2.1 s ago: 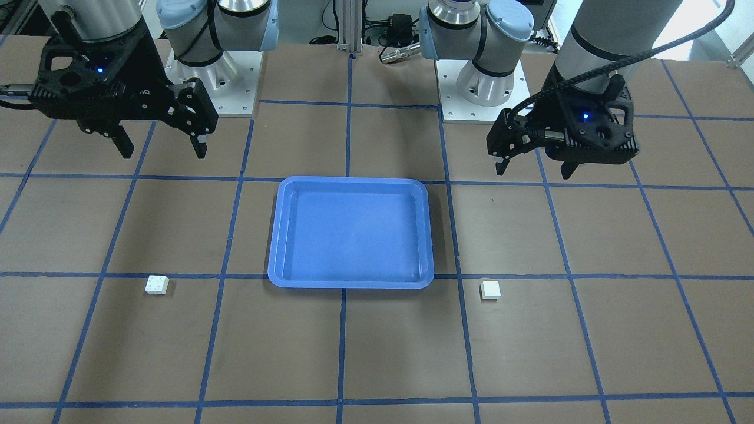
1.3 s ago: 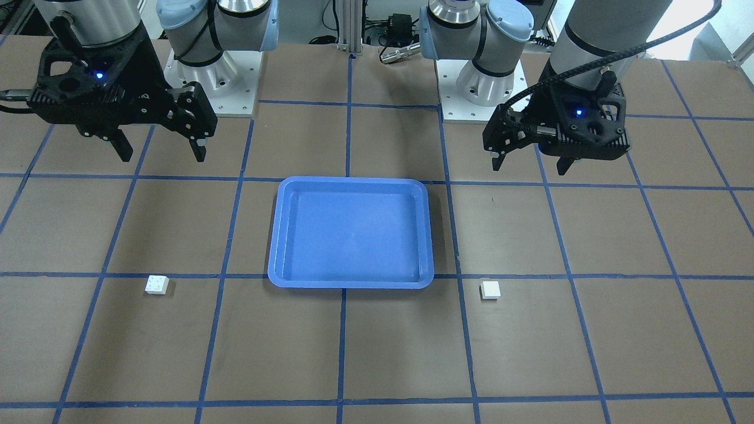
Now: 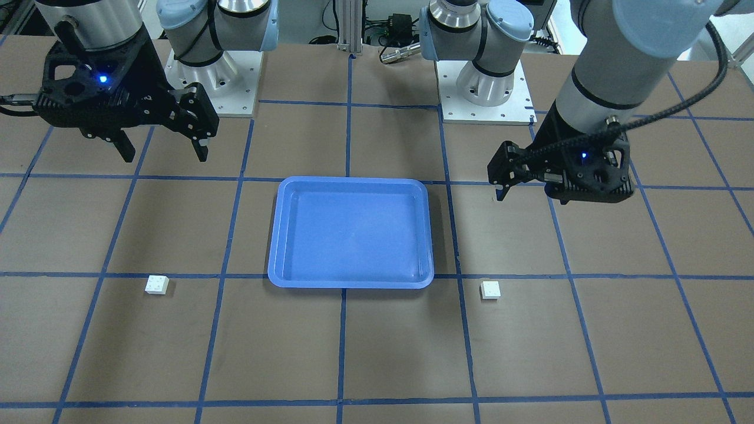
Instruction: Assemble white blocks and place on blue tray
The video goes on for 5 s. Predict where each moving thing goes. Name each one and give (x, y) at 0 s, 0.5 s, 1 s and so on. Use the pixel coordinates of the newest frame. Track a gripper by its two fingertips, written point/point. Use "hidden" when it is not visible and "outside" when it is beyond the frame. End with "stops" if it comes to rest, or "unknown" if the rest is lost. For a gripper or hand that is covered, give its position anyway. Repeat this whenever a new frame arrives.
white block: (490, 290) (490, 290) (490, 290) (490, 290) (490, 290) (490, 290) (488, 291) (469, 277) (436, 253) hidden hidden
robot's left gripper: (556, 202)/(501, 199) (543, 272)/(491, 269) (533, 296)/(486, 293) (524, 291)/(482, 289) (519, 290)/(480, 289) (508, 290)/(474, 287) (493, 290)/(478, 289) (479, 274)/(463, 272) (410, 242)/(394, 242) (375, 239)/(359, 240) (364, 236)/(349, 237)
robot's right gripper: (203, 157)/(135, 158) (204, 156)/(137, 157) (192, 151)/(126, 171) (143, 150)/(87, 190) (103, 167)/(58, 213) (118, 201)/(86, 243) (134, 226)/(112, 268) (149, 259)/(131, 301) (156, 265)/(143, 305) (160, 270)/(150, 302) (161, 277)/(155, 297)

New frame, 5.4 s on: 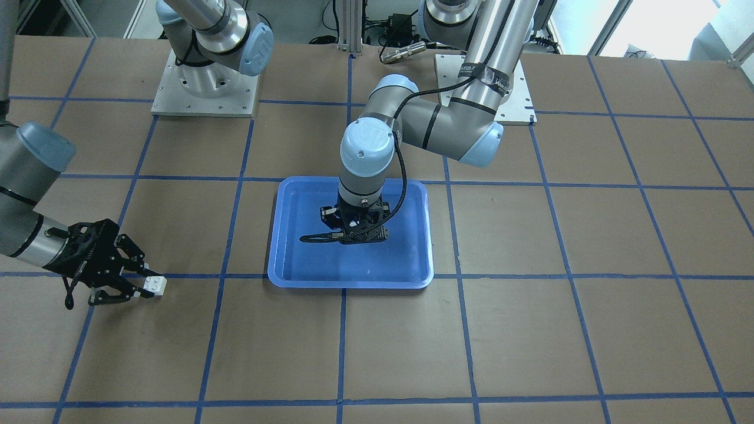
white block: (155, 285) (172, 269) (196, 253) (232, 236) (279, 227) (310, 227) (324, 232) (330, 232) stops
robot's left gripper: (360, 230)/(345, 231) (365, 228)/(341, 230) (376, 232)/(341, 233) (392, 238)/(366, 238) (376, 233)/(375, 233) (368, 232)/(368, 232) (363, 233)/(362, 233) stops
robot's right gripper: (159, 279)/(154, 295) (173, 265)/(168, 281) (214, 237)/(212, 253) (256, 222)/(255, 238) (293, 218)/(292, 233) (312, 219)/(311, 233) (325, 227)/(325, 241) (329, 228)/(329, 242) (333, 225)/(333, 238) stops

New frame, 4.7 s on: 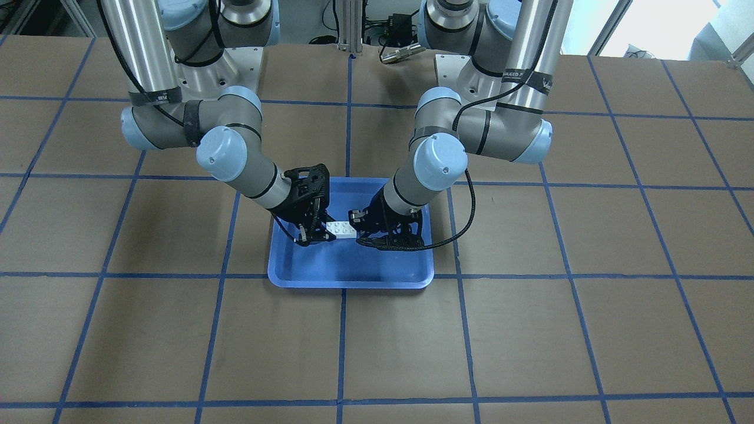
robot's left gripper: (362, 234)/(362, 234) (362, 234)/(362, 234) (361, 234)/(361, 234) (359, 232)/(358, 232) (358, 232)/(358, 232) (365, 242)/(365, 242) (414, 238)/(414, 238) (506, 206)/(497, 205) (582, 176)/(531, 176) (589, 171)/(531, 170) (590, 166)/(532, 166)
robot's right gripper: (334, 224)/(334, 237) (332, 214)/(332, 244) (328, 214)/(327, 249) (315, 201)/(310, 241) (276, 169)/(263, 216) (245, 136)/(218, 187) (210, 127)/(176, 175) (207, 112)/(164, 155) (211, 121)/(155, 151) (183, 144)/(117, 156) (183, 151)/(117, 156)

